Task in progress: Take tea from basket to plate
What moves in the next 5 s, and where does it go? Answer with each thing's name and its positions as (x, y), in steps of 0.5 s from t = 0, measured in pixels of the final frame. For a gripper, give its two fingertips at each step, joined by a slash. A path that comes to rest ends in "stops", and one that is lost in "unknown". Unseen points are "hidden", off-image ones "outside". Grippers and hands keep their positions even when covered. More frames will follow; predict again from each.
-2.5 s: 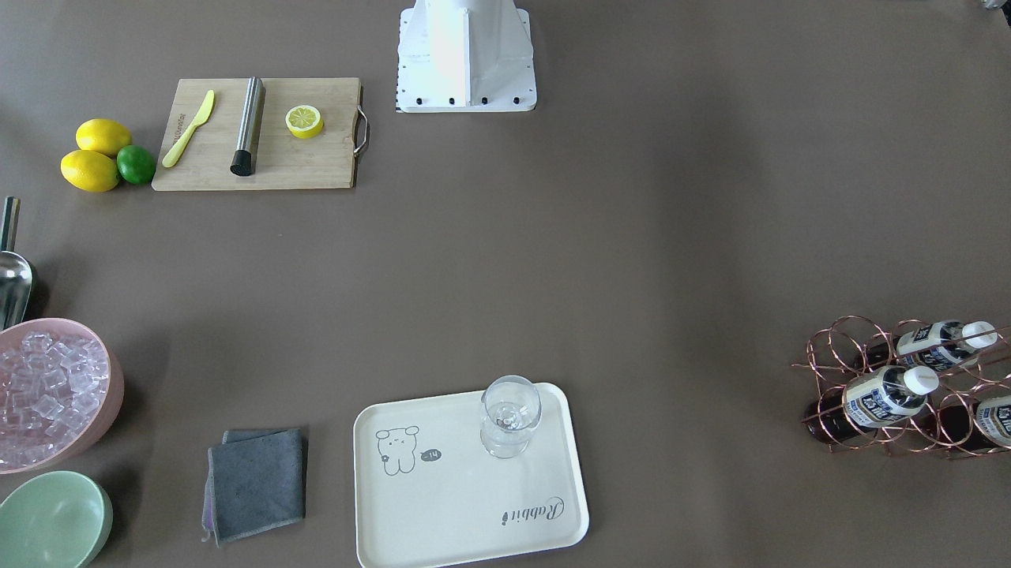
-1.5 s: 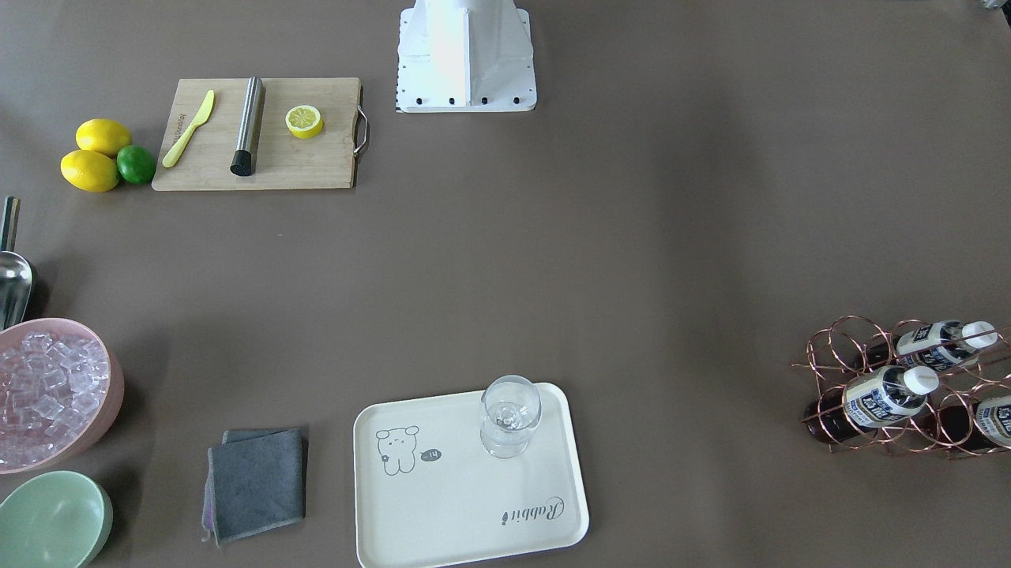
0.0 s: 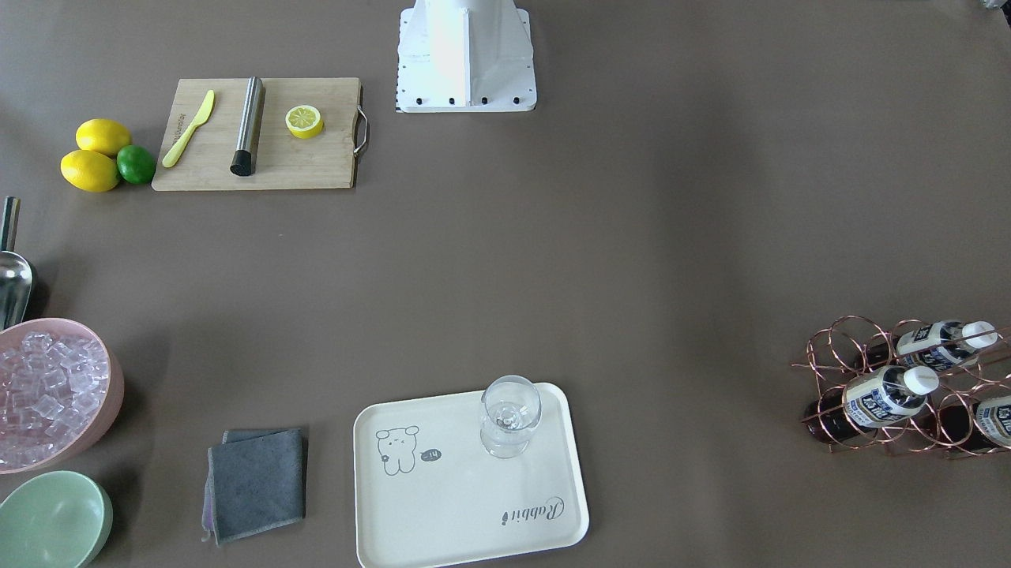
copper wire basket: (919, 385) (919, 385) (919, 385) (919, 385) (919, 385) (919, 385) (920, 385) (921, 384) (922, 384) (859, 298) (778, 207)
tea bottle with white cap: (870, 404) (870, 404) (870, 404) (870, 404) (870, 404) (870, 404) (872, 405) (875, 407) (878, 410) (807, 326) (718, 238)
tea bottle with white cap: (924, 347) (924, 347) (924, 347) (924, 347) (924, 347) (924, 347) (925, 347) (926, 347) (927, 347) (867, 258) (788, 165)
tea bottle with white cap: (994, 421) (994, 421) (994, 421) (994, 421) (994, 421) (994, 421) (994, 420) (996, 417) (998, 414) (939, 328) (861, 237)
robot's left gripper: outside outside outside outside outside outside outside outside outside (987, 181)/(996, 198) (823, 91)/(830, 107)

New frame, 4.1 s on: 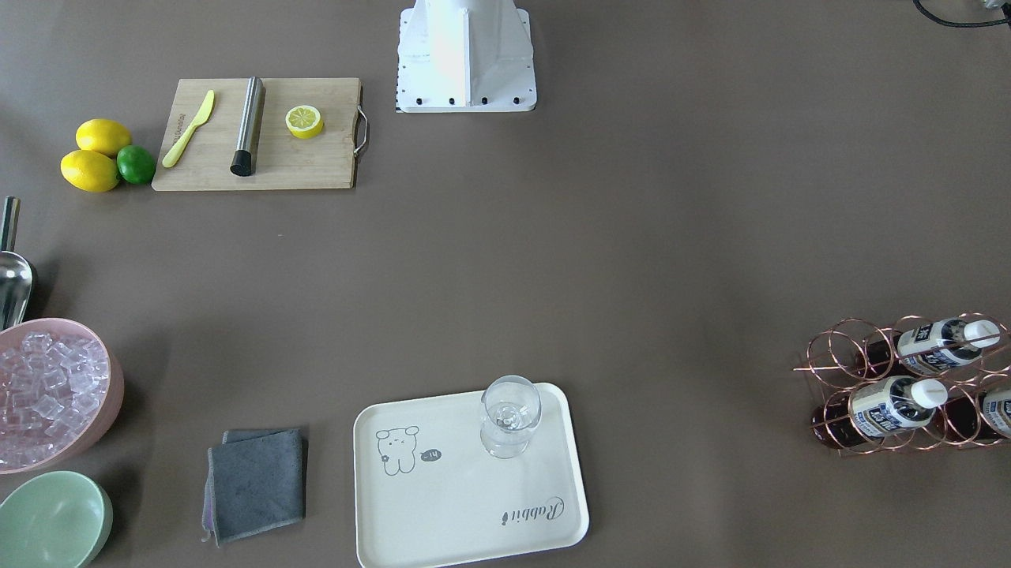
copper wire basket: (923, 383) (841, 273) (760, 206) (679, 201) (597, 195) (548, 198) (533, 210) (517, 217) (502, 215) (487, 213) (480, 210)
tea bottle with white cap: (878, 410) (787, 302) (700, 237) (618, 234) (537, 230) (488, 235) (470, 247) (455, 253) (442, 250) (429, 246) (423, 243)
tea bottle with white cap: (927, 347) (850, 233) (769, 165) (685, 163) (601, 162) (548, 167) (529, 181) (511, 188) (497, 185) (483, 182) (477, 179)
tea bottle with white cap: (998, 413) (922, 303) (842, 236) (758, 231) (675, 225) (622, 227) (601, 236) (582, 240) (567, 236) (552, 232) (545, 229)
robot's left gripper: outside (958, 155)/(967, 172) (800, 80)/(807, 96) (663, 67)/(669, 84) (591, 104)/(595, 120) (536, 135)/(539, 150) (512, 150)/(516, 165) (495, 144)/(499, 159) (484, 142)/(487, 157) (480, 132)/(483, 147) (478, 124)/(481, 139)
robot's right gripper: outside outside outside outside outside (43, 248)/outside (129, 232)/(81, 281) (194, 203)/(153, 259) (301, 199)/(267, 251) (338, 196)/(304, 248) (370, 197)/(335, 249)

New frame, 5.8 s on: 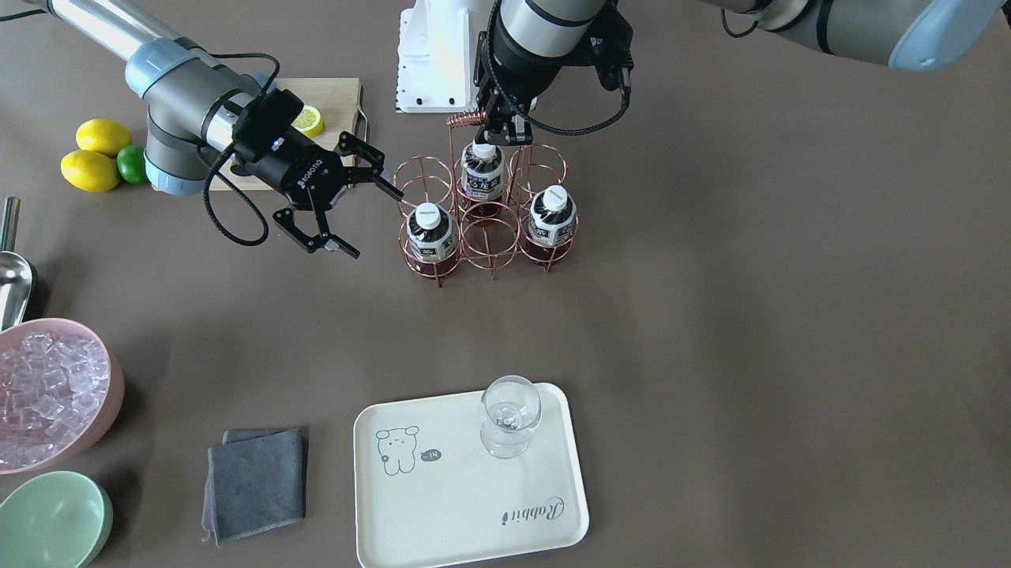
copper wire basket: (485, 207) (485, 207) (485, 207) (485, 207) (485, 207) (486, 207) (486, 208) (485, 214) (484, 220) (522, 236) (677, 284)
tea bottle with white cap: (430, 238) (430, 238) (430, 238) (430, 237) (431, 236) (432, 227) (426, 214) (385, 222) (345, 229) (321, 263) (350, 377)
tea bottle with white cap: (482, 177) (482, 177) (482, 177) (482, 177) (482, 177) (484, 177) (486, 179) (485, 183) (483, 186) (521, 201) (679, 250)
tea bottle with white cap: (550, 222) (550, 222) (550, 221) (550, 221) (550, 221) (550, 223) (552, 226) (554, 227) (556, 228) (598, 243) (762, 300)
robot's left gripper: (478, 127)/(481, 141) (478, 127)/(481, 142) (479, 128)/(482, 143) (480, 128)/(484, 143) (480, 128)/(483, 142) (480, 128)/(484, 143) (481, 129)/(484, 143) (481, 129)/(484, 144) (514, 146)/(518, 160) (657, 145)/(663, 161) (805, 189)/(814, 205)
robot's right gripper: (408, 202)/(368, 254) (428, 187)/(387, 238) (444, 183)/(404, 231) (448, 198)/(417, 233) (445, 209)/(429, 227) (445, 195)/(430, 213) (449, 156)/(432, 174) (411, 136)/(390, 157) (324, 198)/(297, 219) (282, 335)/(253, 357) (293, 466)/(260, 490)

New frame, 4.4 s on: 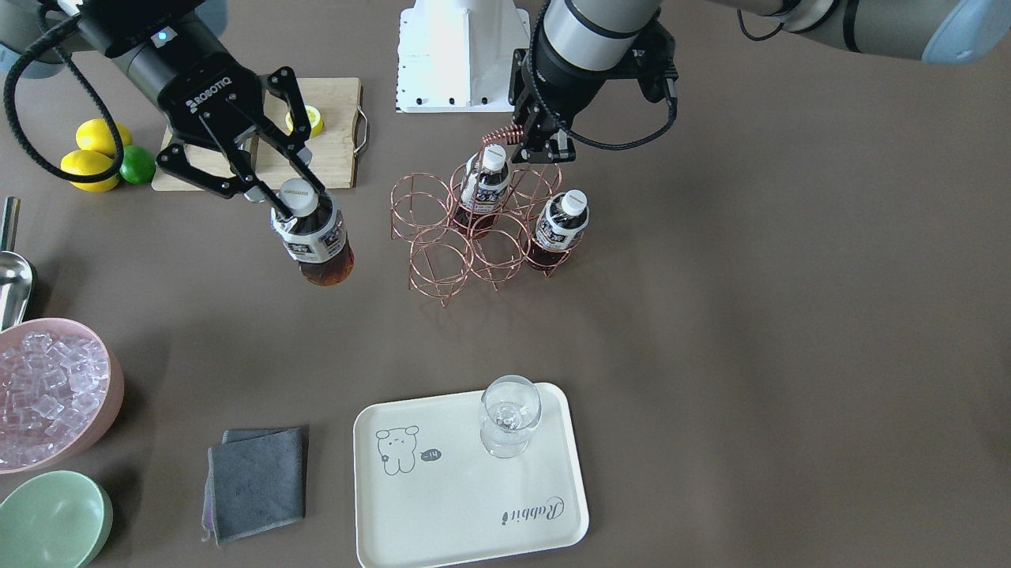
copper wire basket: (483, 224) (638, 272) (793, 321) (846, 351) (885, 379) (921, 396) (947, 411) (926, 416) stops
tea bottle with white cap: (314, 235) (343, 349) (371, 463) (382, 471) (390, 464) (402, 453) (413, 444) stops
tea bottle with white cap: (482, 189) (640, 238) (797, 286) (852, 316) (892, 343) (932, 360) (961, 374) (933, 373) stops
tea bottle with white cap: (558, 229) (721, 286) (885, 343) (934, 376) (966, 406) (987, 425) (1004, 439) (996, 432) stops
robot's left gripper: (624, 144)/(629, 160) (764, 173)/(772, 189) (885, 237)/(892, 254) (1006, 312)/outside outside outside outside outside outside outside outside
robot's right gripper: (287, 294)/(258, 316) (283, 441)/(251, 464) (358, 470)/(327, 489) (384, 451)/(355, 467) (390, 447)/(363, 462) (402, 435)/(375, 450) (423, 411)/(363, 446) (424, 371)/(353, 416) (403, 306)/(338, 353) (346, 244)/(287, 290) (197, 242)/(136, 284)

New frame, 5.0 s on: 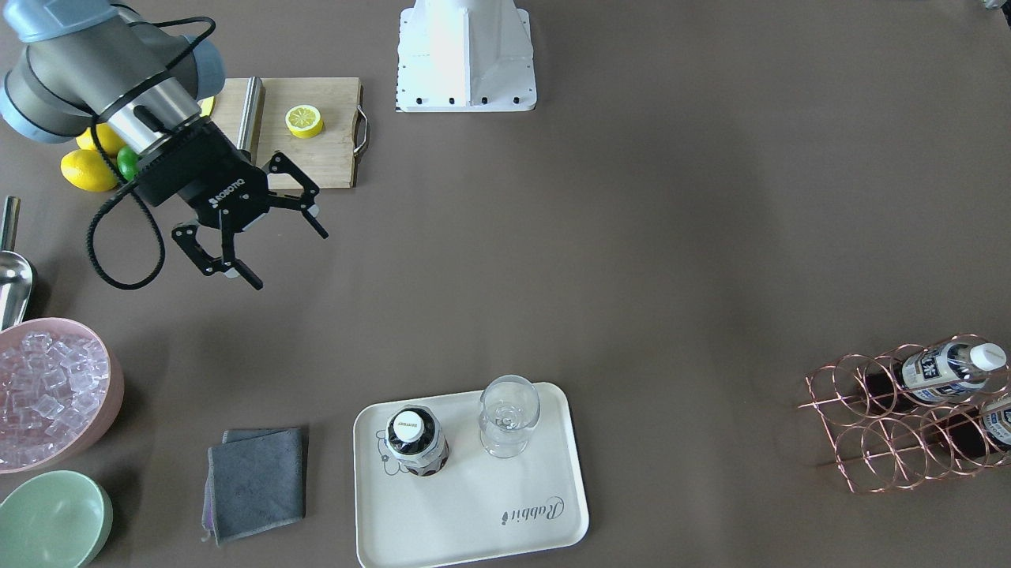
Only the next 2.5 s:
robot's left gripper: outside outside outside/(1002, 186) outside/(995, 180) outside/(988, 166) outside/(1001, 155)
robot's right gripper: (183, 242)/(121, 282) (42, 240)/outside outside outside stops

